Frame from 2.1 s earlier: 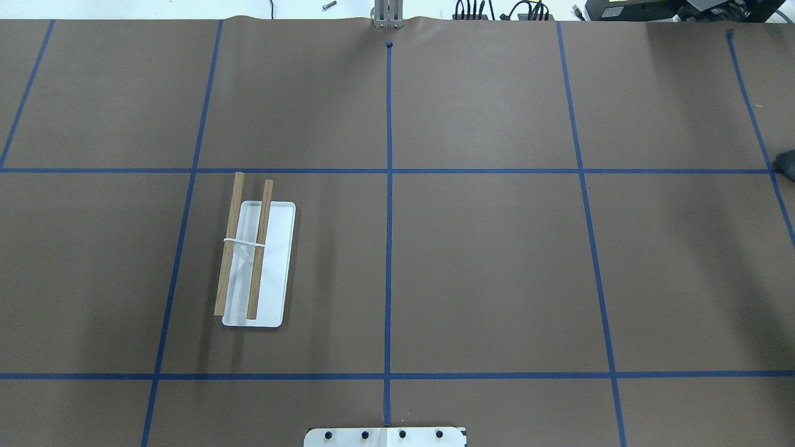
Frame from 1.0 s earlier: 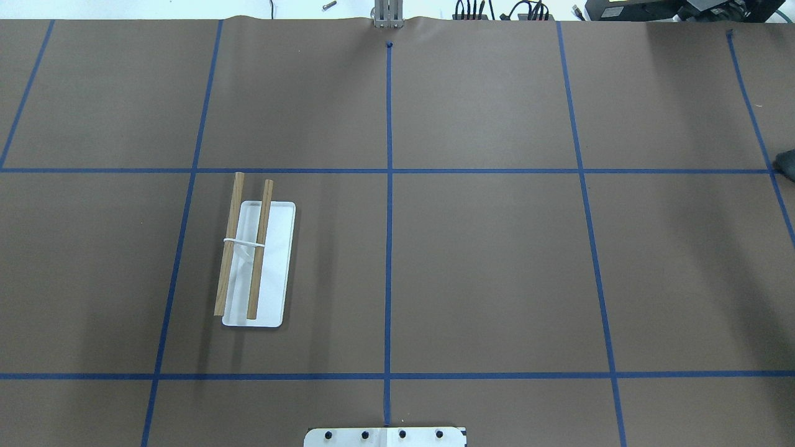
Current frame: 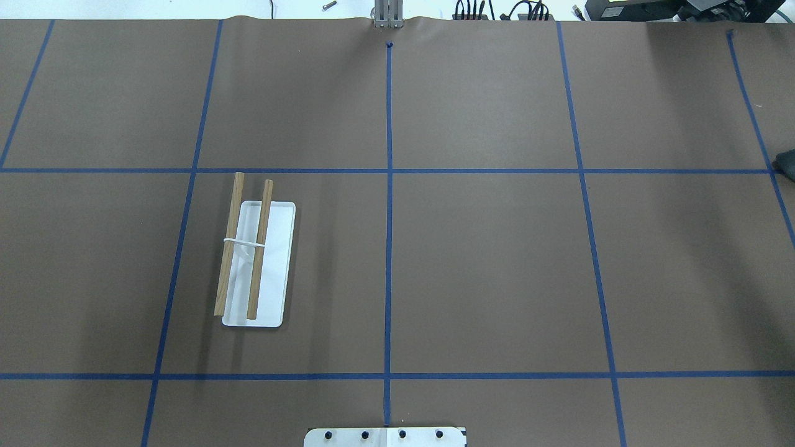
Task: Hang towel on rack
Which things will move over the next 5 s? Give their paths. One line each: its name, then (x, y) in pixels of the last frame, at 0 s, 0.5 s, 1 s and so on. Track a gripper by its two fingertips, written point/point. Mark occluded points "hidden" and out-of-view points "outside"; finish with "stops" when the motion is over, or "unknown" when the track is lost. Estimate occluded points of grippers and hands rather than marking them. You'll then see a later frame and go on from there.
robot's right gripper: outside outside (783, 172)/outside outside outside (787, 149)/outside (794, 154)/outside (788, 159)/(794, 136) outside outside outside

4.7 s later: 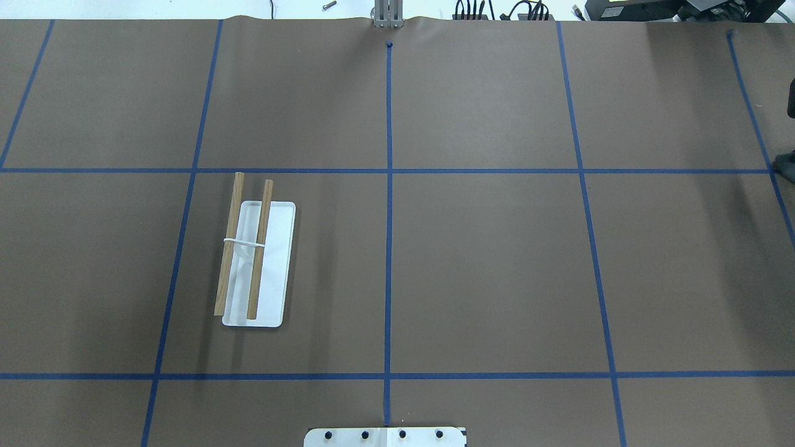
grey and blue towel: (788, 165) (790, 141) (767, 123) (728, 117) (658, 125) (572, 134) (517, 140) (461, 145) (420, 144) (393, 137) (366, 129)
robot's left gripper: outside outside outside outside outside (30, 95)/(65, 64) (147, 110)/(168, 53) (227, 130)/(246, 67) (280, 153)/(295, 88) (301, 157)/(311, 92) (305, 158)/(315, 93)
robot's right gripper: outside outside outside outside (704, 78)/(704, 79) (591, 93)/(592, 94) (515, 99)/(516, 101) (462, 103)/(462, 104) (417, 98)/(417, 100) (382, 86)/(382, 88) (367, 84)/(367, 86)

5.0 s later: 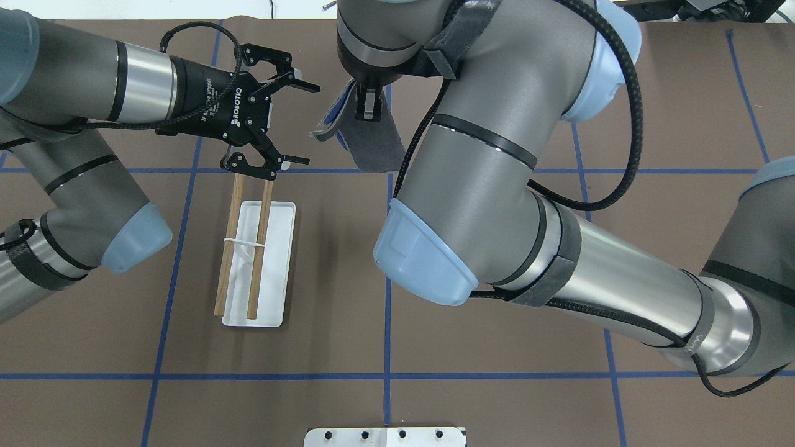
grey and blue towel: (365, 129) (360, 129) (354, 128) (354, 128) (357, 128) (360, 130) (344, 154) (336, 187) (327, 217) (301, 233) (271, 229)
robot's left gripper: (305, 158)/(315, 93) (305, 158)/(315, 93) (310, 157)/(317, 94) (321, 149)/(324, 101) (324, 129)/(324, 126) (323, 126)/(323, 125) (322, 123)/(322, 122) (329, 152)/(330, 151) (307, 215)/(307, 214) (273, 229)/(273, 229) (240, 220)/(241, 220)
robot's right gripper: (367, 84)/(367, 86) (355, 84)/(355, 86) (350, 82)/(350, 83) (350, 82)/(350, 84) (352, 83)/(352, 85) (356, 81)/(355, 90) (401, 74)/(401, 132) (483, 99)/(500, 168) (540, 136)/(583, 182) (599, 162)/(659, 180) (674, 161)/(739, 164)

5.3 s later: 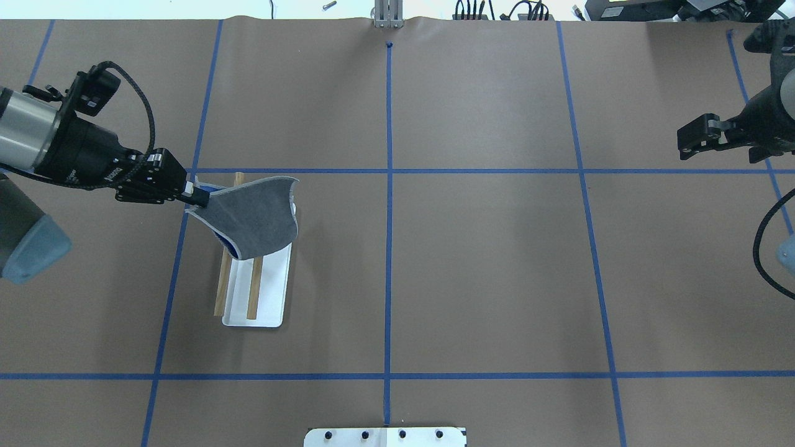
robot's left gripper: (209, 202)/(209, 202) (188, 195)/(188, 194) (182, 197)/(183, 197) (173, 203)/(175, 202) (151, 206)/(176, 192) (113, 148)/(144, 128) outside/(22, 92) outside outside outside outside
robot's right gripper: (686, 156)/(752, 158) (690, 151)/(755, 154) (694, 148)/(759, 151) (695, 147)/(761, 150) (699, 143)/(765, 147) (717, 135)/(783, 136) (758, 123)/outside (794, 132)/outside outside outside outside

